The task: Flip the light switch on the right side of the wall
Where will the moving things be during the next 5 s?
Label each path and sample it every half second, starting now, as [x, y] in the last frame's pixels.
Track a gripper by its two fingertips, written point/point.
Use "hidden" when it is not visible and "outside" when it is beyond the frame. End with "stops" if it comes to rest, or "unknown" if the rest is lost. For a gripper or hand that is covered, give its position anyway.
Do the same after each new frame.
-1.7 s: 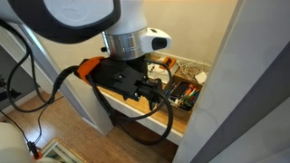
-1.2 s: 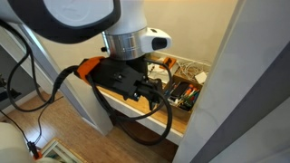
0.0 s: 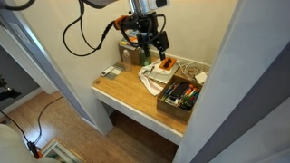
gripper: [163, 60]/[149, 57] [183, 56]/[171, 56] [196, 60]/[184, 61] [198, 62]/[186, 63] [198, 62]/[186, 63] [204, 65]/[194, 64] [209, 73]/[205, 73] [212, 77]/[212, 77] [216, 80]/[216, 80] [219, 82]/[219, 82] [221, 85]/[221, 85]

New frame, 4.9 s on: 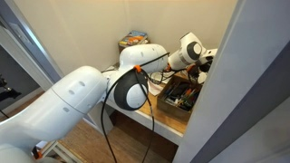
gripper: [221, 84]/[221, 84] [223, 86]/[223, 86] [226, 86]/[226, 86] [227, 86]/[226, 86] [227, 86]/[226, 86] [223, 84]/[223, 84] [222, 81]/[222, 81] [224, 81]/[224, 81] [226, 81]/[226, 81] [227, 74]/[226, 73] [220, 59]/[217, 57]

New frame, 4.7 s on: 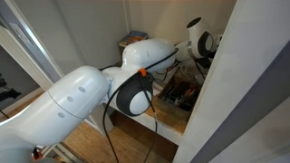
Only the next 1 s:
gripper: [225, 66]/[225, 66] [214, 53]/[208, 50] [204, 47]/[191, 43]

